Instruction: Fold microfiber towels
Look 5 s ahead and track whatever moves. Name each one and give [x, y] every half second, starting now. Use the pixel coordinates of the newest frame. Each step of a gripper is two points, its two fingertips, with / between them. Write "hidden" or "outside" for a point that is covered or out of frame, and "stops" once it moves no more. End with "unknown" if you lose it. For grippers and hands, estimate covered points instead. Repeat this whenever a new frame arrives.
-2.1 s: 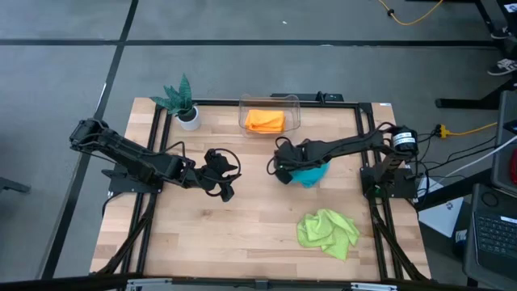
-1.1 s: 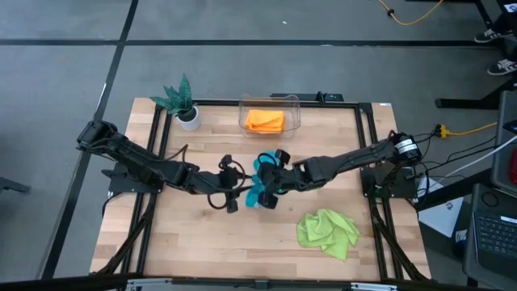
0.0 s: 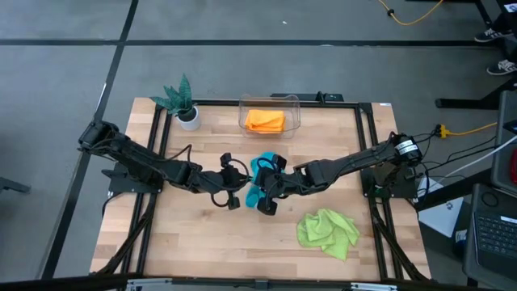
blue microfiber towel: [263, 179] [265, 179] [265, 179] [265, 179] [265, 179] [264, 179] [264, 179] [265, 177] [267, 173] [255, 192] [245, 210]
robot's left gripper: [253, 178]/[253, 178] [253, 178]/[253, 178] [253, 178]/[253, 178] [253, 178]/[253, 178] [253, 178]/[253, 178] [253, 178]/[253, 178] [253, 178]/[253, 178] [251, 174]/[251, 174] [246, 166]/[246, 166] [238, 182]/[238, 182] [227, 176]/[227, 176]
robot's right gripper: [254, 184]/[255, 183] [263, 189]/[266, 183] [261, 217]/[263, 210] [261, 224]/[264, 218] [257, 214]/[263, 205] [249, 210]/[259, 201] [251, 203]/[258, 198] [255, 221]/[255, 221] [294, 199]/[294, 199] [294, 204]/[294, 204] [287, 206]/[287, 206]

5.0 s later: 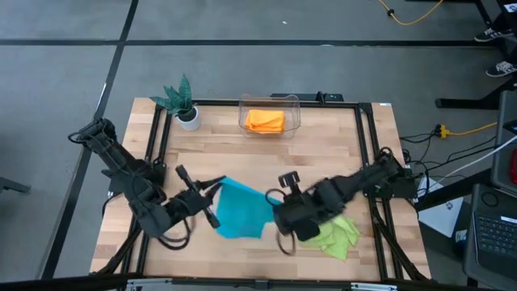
blue microfiber towel: [245, 210] [251, 197] [251, 202] [251, 206] stops
robot's left gripper: [227, 176]/[227, 176] [232, 163]/[232, 163] [232, 158]/[232, 158] [225, 170]/[225, 170] [224, 169]/[226, 174] [228, 171]/[230, 177] [232, 178]/[234, 184] [242, 185]/[243, 191] [246, 185]/[248, 191] stops
robot's right gripper: [287, 206]/[287, 206] [298, 185]/[298, 185] [292, 192]/[292, 192] [270, 221]/[270, 220] [276, 243]/[274, 234] [272, 236]/[271, 223] [278, 237]/[276, 225] [275, 237]/[274, 225] stops

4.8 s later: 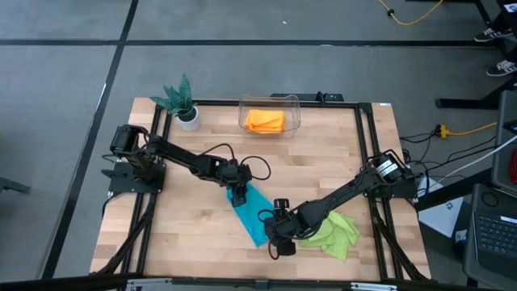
blue microfiber towel: [251, 208] [252, 209] [257, 217] stops
robot's left gripper: [246, 184]/[247, 190] [245, 188]/[247, 196] [250, 196]/[249, 205] [247, 197]/[246, 204] [247, 200]/[246, 202] [247, 198]/[247, 198] stops
robot's right gripper: [273, 235]/[272, 222] [273, 235]/[272, 222] [273, 235]/[272, 222] [273, 234]/[272, 222] [273, 234]/[272, 222] [271, 232]/[270, 220] [281, 240]/[276, 228] [285, 243]/[278, 232] [277, 230]/[272, 220] [272, 218]/[272, 207] [284, 233]/[283, 221]

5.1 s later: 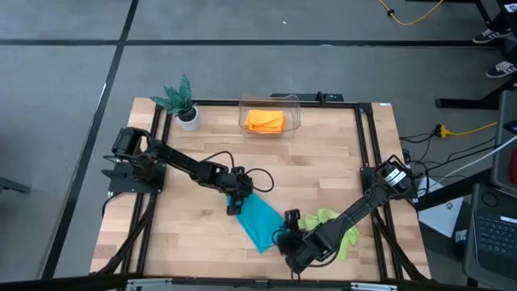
robot's left gripper: [248, 197]/[248, 197] [248, 197]/[248, 197] [248, 197]/[248, 197] [248, 197]/[248, 197] [248, 197]/[248, 197] [248, 197]/[248, 197] [252, 194]/[252, 194] [249, 193]/[249, 199] [248, 192]/[248, 201] [246, 201]/[245, 210] [246, 198]/[245, 206]
robot's right gripper: [282, 239]/[281, 227] [277, 239]/[276, 227] [280, 246]/[276, 234] [276, 238]/[274, 227] [276, 239]/[274, 231] [275, 235]/[275, 235] [276, 222]/[276, 221] stops

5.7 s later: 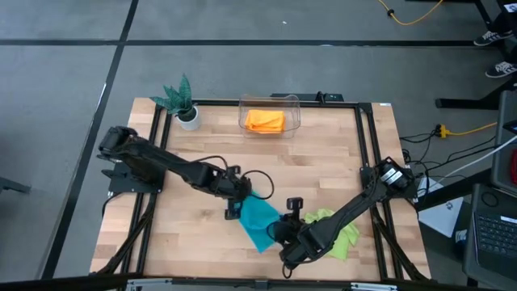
blue microfiber towel: [259, 218] [253, 223] [245, 224] [235, 214] [233, 209] [233, 216] stops
robot's left gripper: [246, 198]/[246, 198] [224, 181]/[224, 181] [208, 211]/[208, 211] [209, 180]/[209, 180] [210, 177]/[210, 177] [203, 200]/[203, 200] [202, 215]/[202, 215] [199, 215]/[200, 220] [203, 211]/[205, 218] [206, 203]/[207, 208] [202, 211]/[203, 217]
robot's right gripper: [280, 217]/[280, 217] [287, 207]/[288, 206] [288, 219]/[288, 218] [266, 190]/[266, 189] [266, 186]/[266, 186] [268, 219]/[267, 218] [267, 230]/[267, 229] [270, 242]/[268, 233] [274, 257]/[271, 246] [260, 221]/[261, 211] [258, 213]/[259, 203]

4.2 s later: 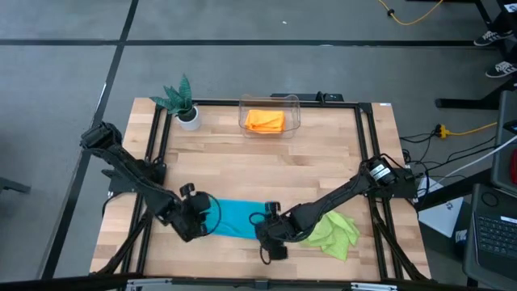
robot's left gripper: [207, 207]/[209, 213] [203, 203]/[205, 208] [198, 223]/[198, 229] [183, 238]/[184, 244] [201, 229]/[201, 235] [203, 226]/[203, 232] [204, 225]/[204, 232] [205, 224]/[205, 230] stops
robot's right gripper: [266, 240]/[264, 229] [256, 218]/[258, 207] [259, 212]/[261, 202] [257, 211]/[259, 202] [237, 222]/[238, 212] [224, 215]/[229, 206] [229, 231]/[225, 223] [217, 203]/[217, 193] [224, 207]/[229, 199] [221, 221]/[220, 211] [221, 221]/[217, 214]

